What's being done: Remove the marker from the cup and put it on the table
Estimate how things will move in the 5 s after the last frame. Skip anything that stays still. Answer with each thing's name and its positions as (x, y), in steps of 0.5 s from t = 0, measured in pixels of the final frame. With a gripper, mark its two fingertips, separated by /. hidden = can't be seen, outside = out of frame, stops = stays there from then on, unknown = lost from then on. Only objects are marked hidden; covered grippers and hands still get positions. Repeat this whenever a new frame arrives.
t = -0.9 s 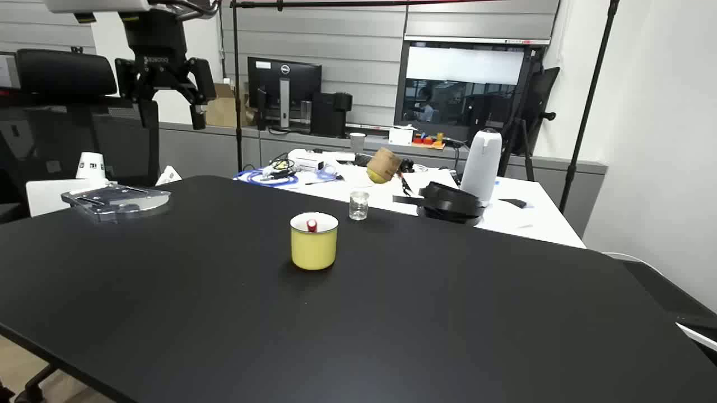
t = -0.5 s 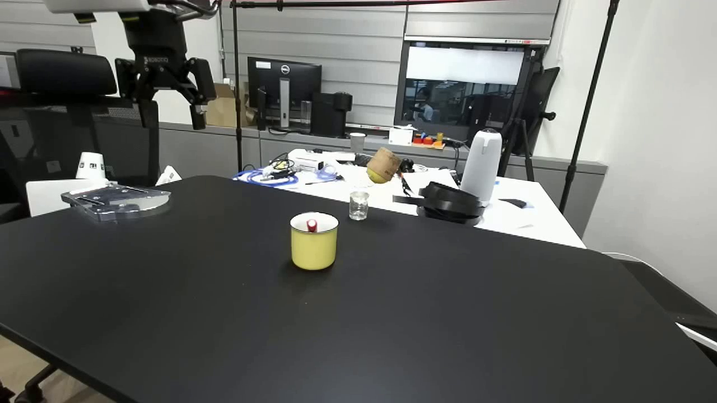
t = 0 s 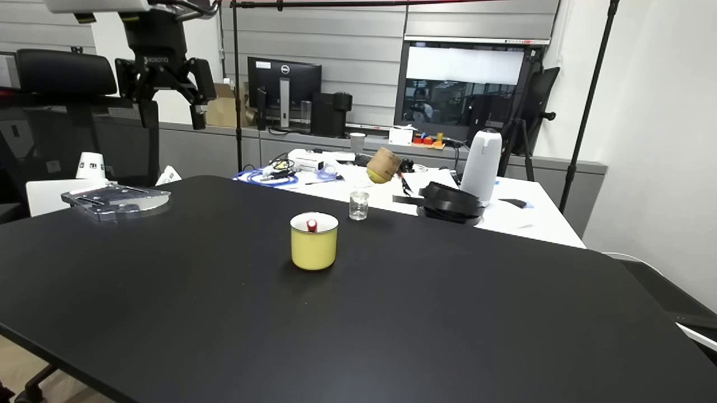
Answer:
gripper: (198, 128)/(152, 127) (215, 127)/(171, 128) (301, 147)/(262, 150) (332, 180)/(295, 181) (323, 199)/(288, 195) (315, 215)/(282, 207) (320, 221)/(287, 211) (324, 222)/(292, 210) (329, 227)/(297, 215) (320, 235)/(304, 228) (315, 228)/(307, 225)

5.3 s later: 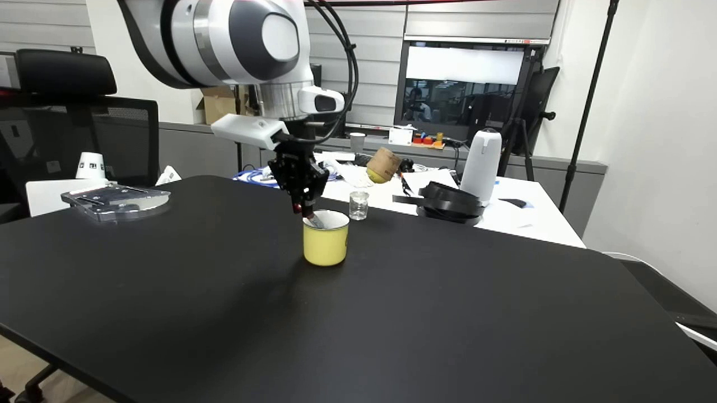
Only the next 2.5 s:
grey marker with red cap: (315, 222) (299, 205) (284, 188) (273, 190) (266, 221) (259, 239)
gripper: (308, 215)/(300, 212) (274, 168)/(266, 166) (252, 155)/(243, 154) (275, 184)/(266, 183) (261, 220)/(252, 217) (252, 234)/(230, 228)

